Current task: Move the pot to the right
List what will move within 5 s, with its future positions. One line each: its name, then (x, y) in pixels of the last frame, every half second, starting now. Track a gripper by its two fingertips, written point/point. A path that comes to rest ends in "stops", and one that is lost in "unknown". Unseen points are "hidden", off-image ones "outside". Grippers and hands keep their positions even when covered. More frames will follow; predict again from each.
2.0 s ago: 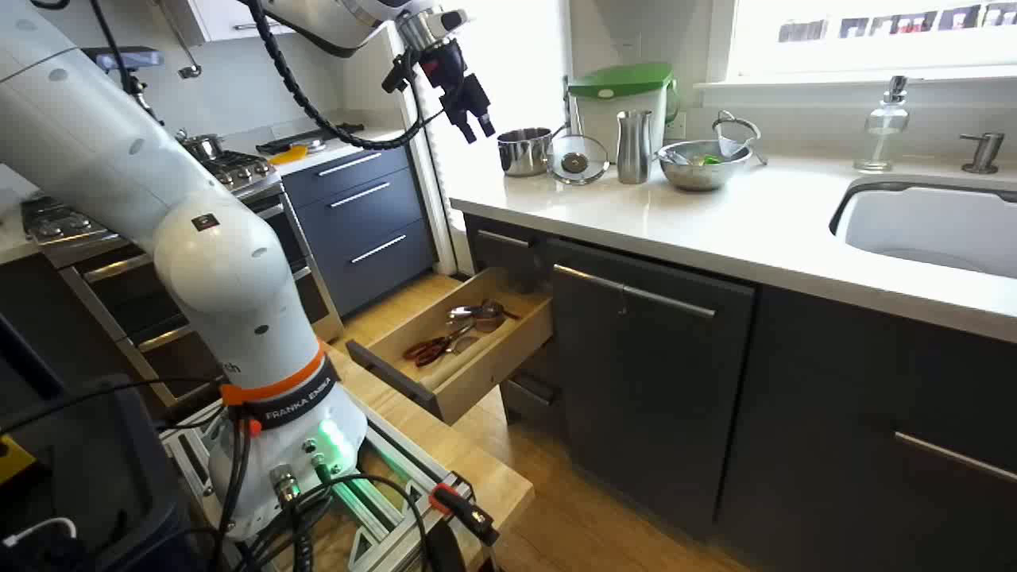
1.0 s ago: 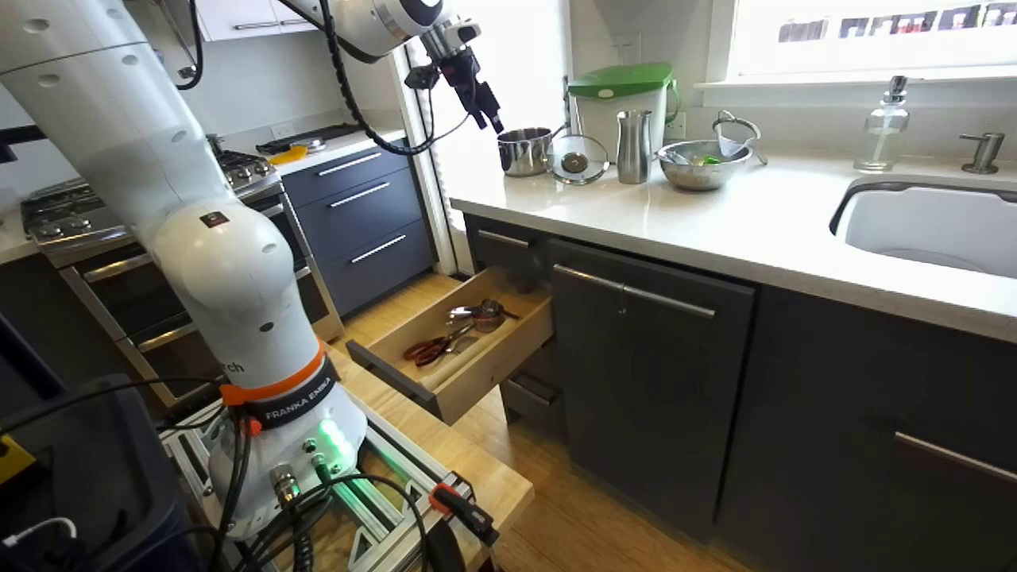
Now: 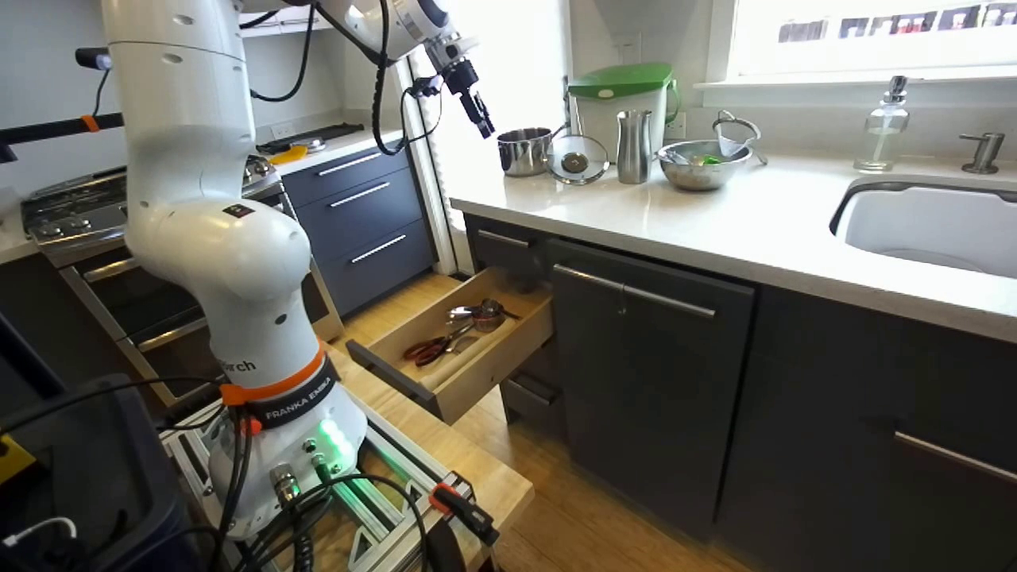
gripper: (490, 136)/(494, 132) (491, 138)/(498, 133) (488, 156)/(503, 143) (491, 136)/(505, 117) (492, 140)/(502, 122) (506, 143)/(514, 125) (509, 150)/(517, 131) (514, 158)/(520, 144) (519, 160)/(520, 156) (518, 161)/(519, 160) (520, 152)/(520, 151)

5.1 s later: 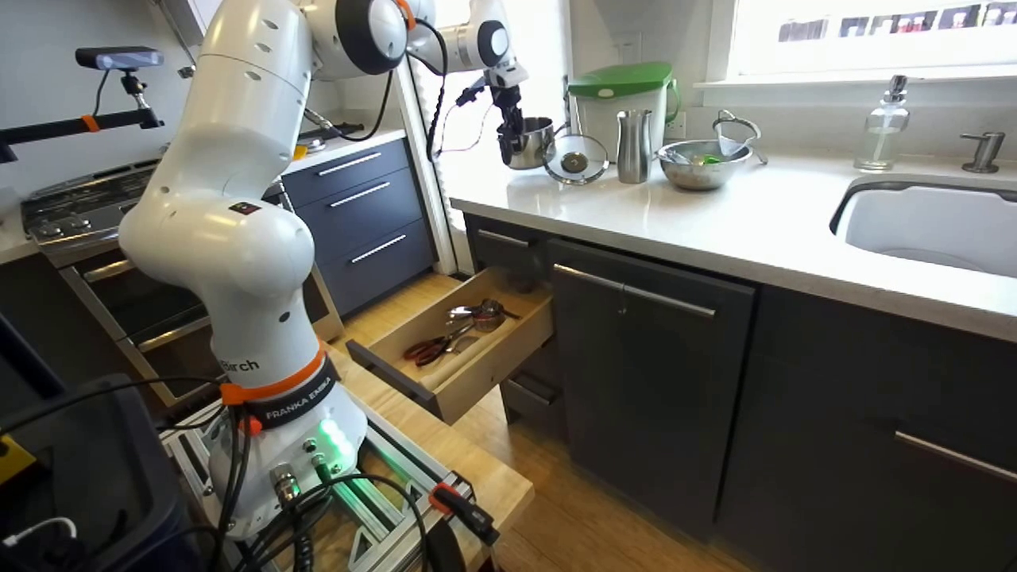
stainless steel pot: (528, 143) (521, 141) (513, 140) (507, 139) (514, 151) (531, 168) (554, 180) (573, 181) (607, 185) (621, 191) (648, 193)
gripper: (519, 150)/(520, 149) (510, 136)/(510, 135) (493, 128)/(493, 128) (489, 141)/(490, 140) (488, 152)/(490, 152) (495, 165)/(497, 165) (527, 175)/(529, 175) (538, 178)/(540, 178) (567, 185)/(570, 185) (579, 191)/(581, 190) (605, 197)/(608, 196)

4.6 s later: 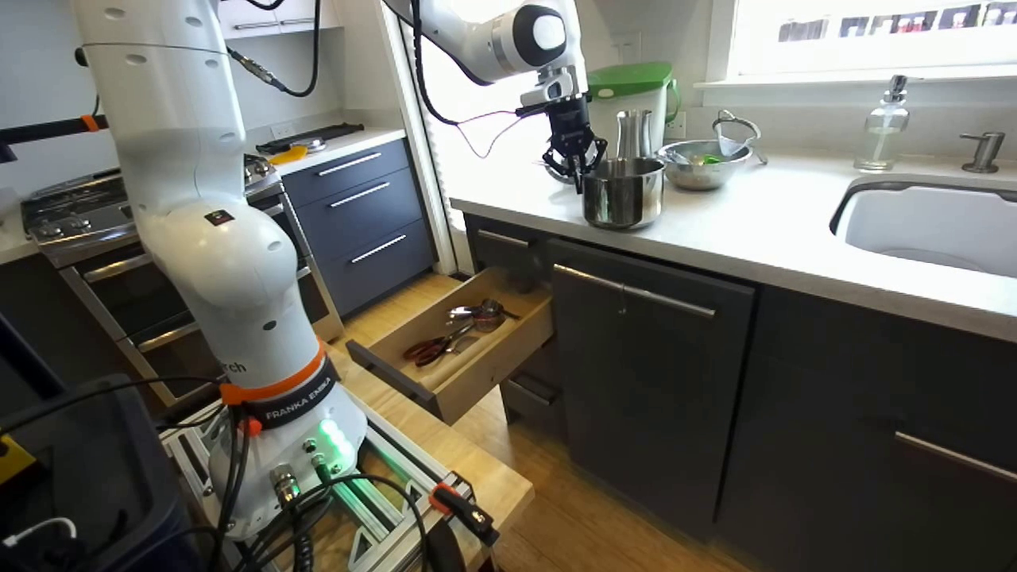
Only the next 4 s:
stainless steel pot: (623, 192) (654, 193) (678, 197) (715, 196) (739, 193) (748, 195) (754, 198) (760, 201) (761, 202)
gripper: (581, 193)/(584, 193) (614, 197)/(616, 196) (628, 199)/(630, 198) (663, 201)/(666, 200) (686, 194)/(688, 194) (698, 200)/(701, 199) (705, 203)/(708, 202) (709, 196)/(725, 192) (697, 150)/(742, 133)

